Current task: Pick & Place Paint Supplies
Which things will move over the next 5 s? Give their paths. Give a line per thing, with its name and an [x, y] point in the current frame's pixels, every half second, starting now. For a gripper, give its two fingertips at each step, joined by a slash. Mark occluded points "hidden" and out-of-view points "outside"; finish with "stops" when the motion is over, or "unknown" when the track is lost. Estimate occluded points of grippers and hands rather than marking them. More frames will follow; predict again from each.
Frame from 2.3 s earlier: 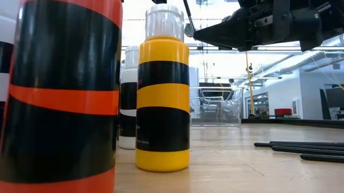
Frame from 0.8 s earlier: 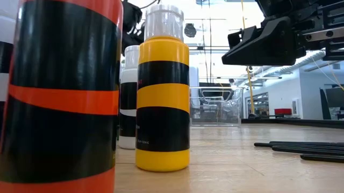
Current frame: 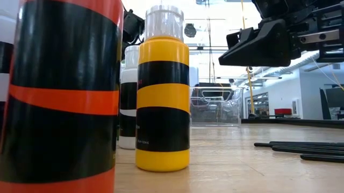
left gripper: [133, 68]/[131, 68] [147, 58]/[139, 58] outside outside outside outside outside outside outside outside outside
right gripper: [219, 61]/[227, 38] [219, 61]/[227, 38] [218, 60]/[227, 38] [217, 67]/[230, 44] [216, 74]/[233, 50] [215, 79]/[235, 55] [215, 79]/[235, 56] [215, 79]/[235, 56] [215, 79]/[235, 56] [215, 79]/[235, 56] [213, 82]/[234, 59]

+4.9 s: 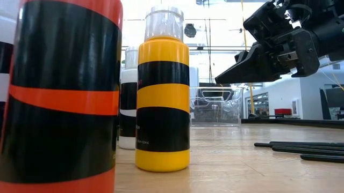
right gripper: [215, 80]/[235, 57] [206, 91]/[230, 68] [205, 90]/[230, 66] [205, 90]/[230, 66] [205, 90]/[230, 66] [205, 89]/[229, 69] [201, 71]/[215, 62] outside outside outside outside

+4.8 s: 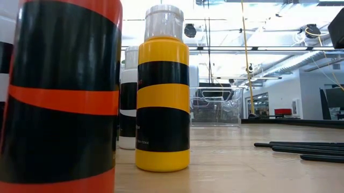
black paintbrush with silver ferrule: [326, 144] [326, 144] [319, 140] [305, 138] [290, 135] [276, 133] [276, 133] [275, 132] [275, 132] [274, 132] [257, 87]
right gripper: outside outside outside outside outside [309, 116]/[302, 112] [323, 130]/[314, 126] [326, 136]/[316, 132] [320, 136]/[311, 133] [317, 136]/[312, 134] [276, 92]/[276, 90]

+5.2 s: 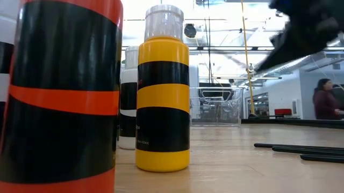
black paintbrush with silver ferrule: [248, 64] [214, 33] [179, 2] [175, 2] [174, 3] [163, 7] [143, 15] hidden hidden hidden hidden
left gripper: outside outside [136, 9]/[126, 0] outside [170, 0]/[168, 0] [162, 0]/[160, 0] [148, 1]/[146, 0] [140, 55]/[138, 55] [139, 65]/[136, 65] [135, 67]/[130, 67] [137, 66]/[128, 66]
right gripper: [256, 70]/[258, 69] [219, 39]/[221, 38] [182, 7]/[183, 6] [180, 13]/[182, 12] [180, 15]/[182, 14] [192, 34]/[196, 32] [212, 68]/[216, 66] [219, 61]/[220, 59] stops

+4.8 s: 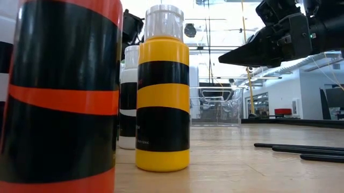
right gripper: [218, 60]/[220, 58] [219, 61]/[220, 60] [217, 62]/[218, 61] [217, 68]/[219, 67] [217, 71]/[219, 70] outside outside outside outside outside outside

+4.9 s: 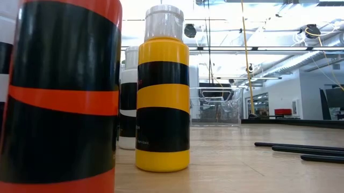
black paintbrush with tan bristles: [316, 147] [304, 141] [292, 135] [283, 131] hidden hidden hidden hidden hidden hidden hidden
left gripper: outside outside outside outside outside outside outside [156, 26]/[153, 26] [152, 23]/[149, 23] [147, 18]/[143, 18] [141, 14]/[137, 13]

